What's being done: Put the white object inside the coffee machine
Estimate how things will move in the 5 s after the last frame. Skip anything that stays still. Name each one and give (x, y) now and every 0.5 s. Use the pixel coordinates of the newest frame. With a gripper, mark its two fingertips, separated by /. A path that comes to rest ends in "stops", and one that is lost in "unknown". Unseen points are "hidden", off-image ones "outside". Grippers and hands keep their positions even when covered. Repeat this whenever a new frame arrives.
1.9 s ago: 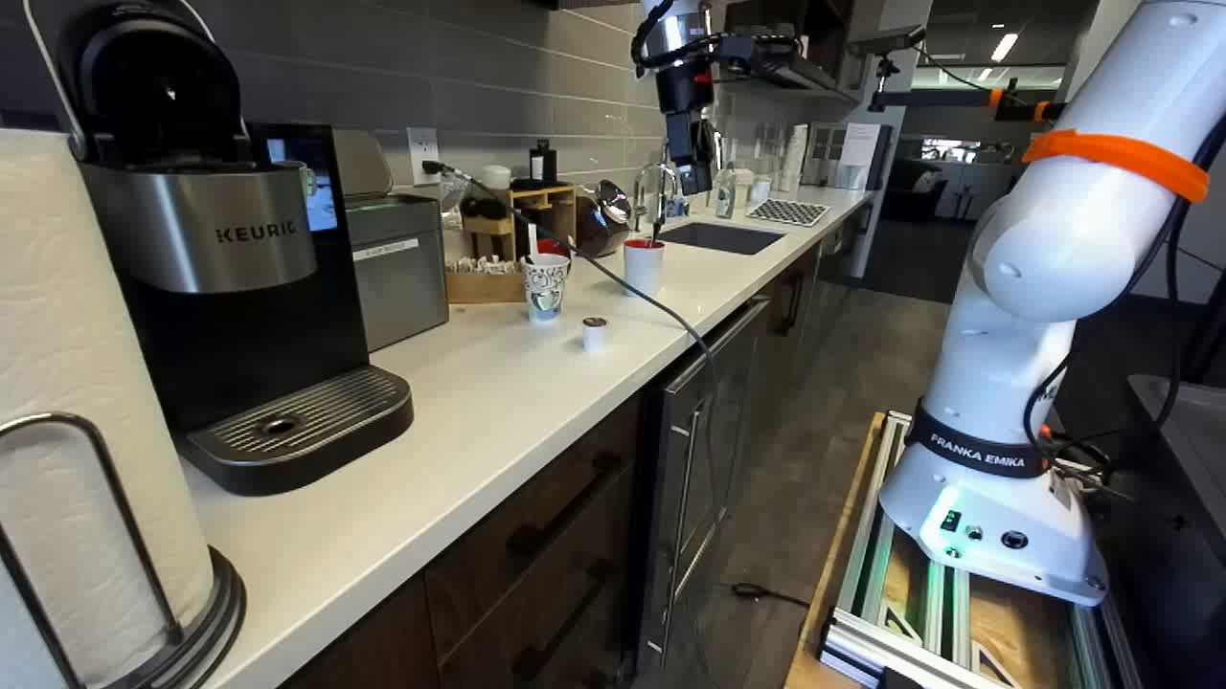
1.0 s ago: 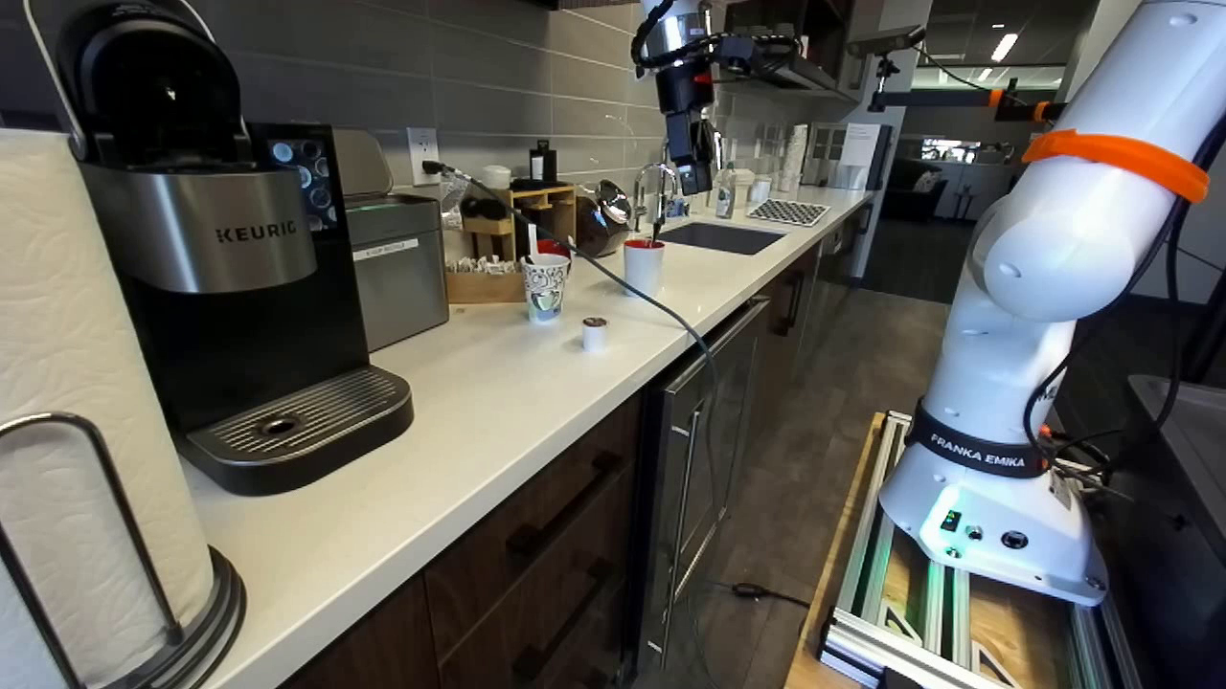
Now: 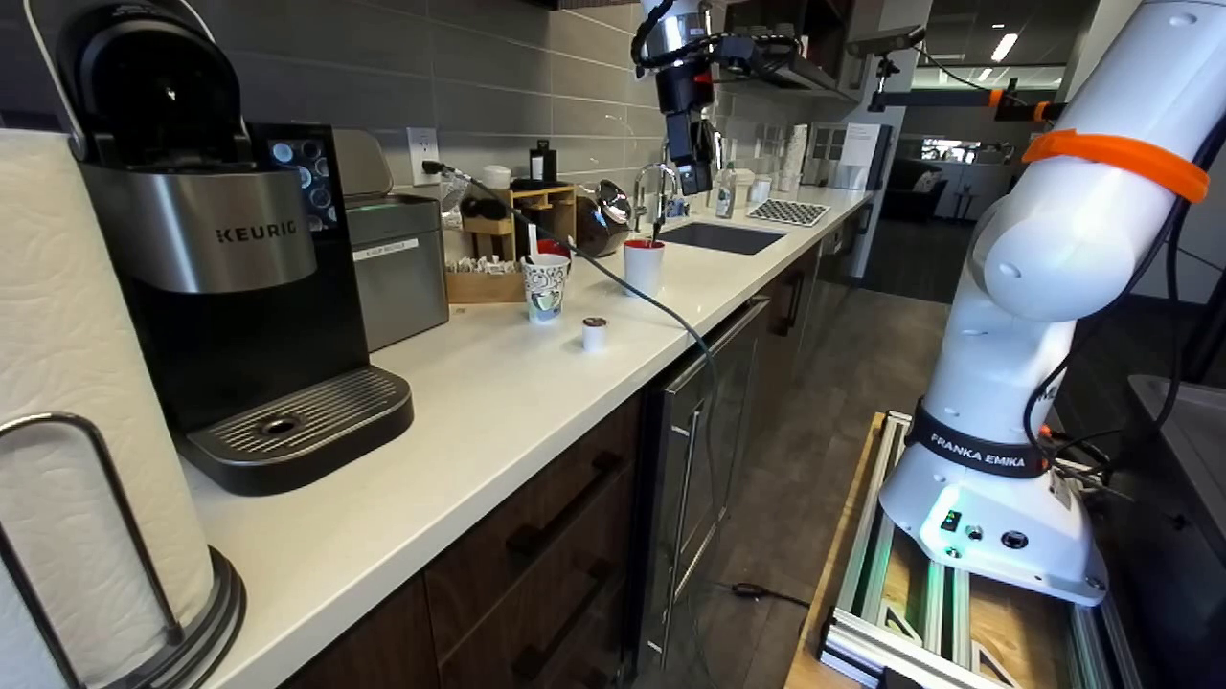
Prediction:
white coffee pod: (594, 333) (594, 333) (594, 333) (594, 333) (594, 333) (594, 333) (594, 333) (594, 333) (588, 326) (572, 310) (556, 294)
gripper: (706, 192)/(693, 196) (706, 192)/(693, 196) (672, 208)/(655, 212) (648, 256)/(617, 263) (648, 268)/(613, 276) (630, 284)/(590, 299) (624, 301)/(586, 318) (616, 310)/(585, 328) (607, 320)/(585, 333) (602, 320)/(585, 329) (576, 296)/(564, 308)

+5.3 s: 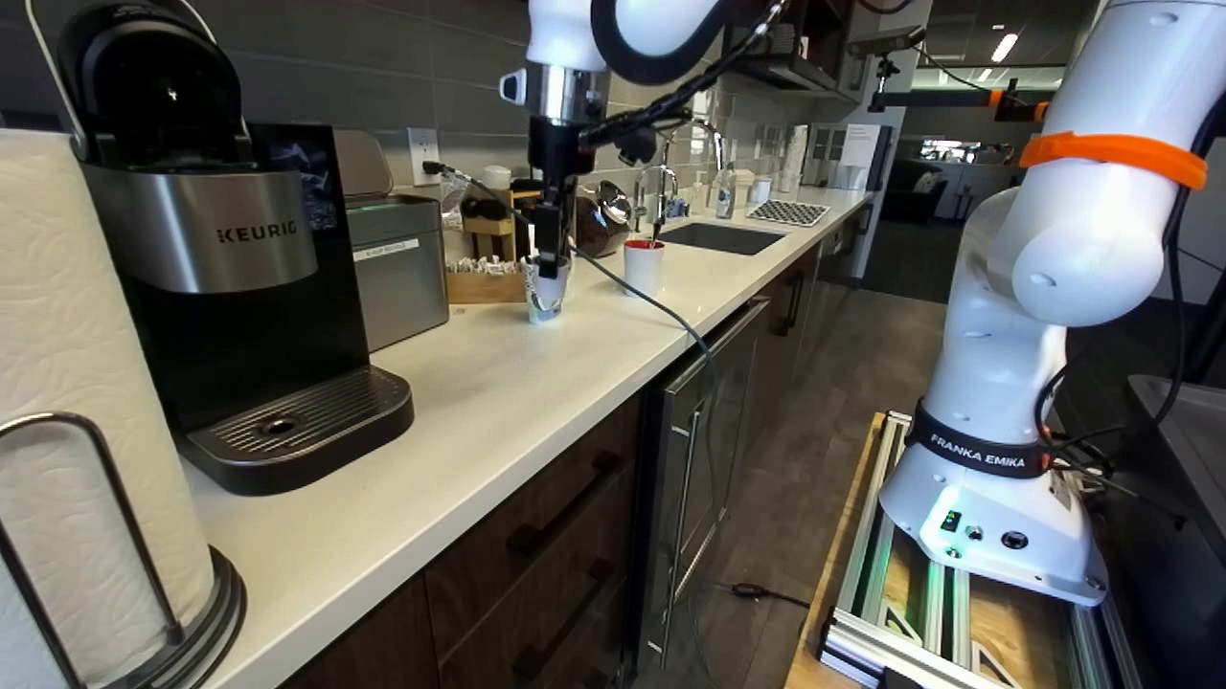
white coffee pod: (548, 285) (529, 245) (486, 203) (429, 161) (373, 119) (325, 103) (271, 101) (209, 105) (213, 123) (217, 141) (217, 182)
gripper: (556, 262)/(550, 277) (523, 210)/(527, 224) (499, 192)/(501, 206) (389, 99)/(374, 104) (382, 93)/(360, 95) (360, 56)/(313, 58) (290, 85)/(235, 90) (238, 80)/(176, 82) (241, 97)/(182, 103) (245, 113)/(187, 122) (263, 83)/(156, 93)

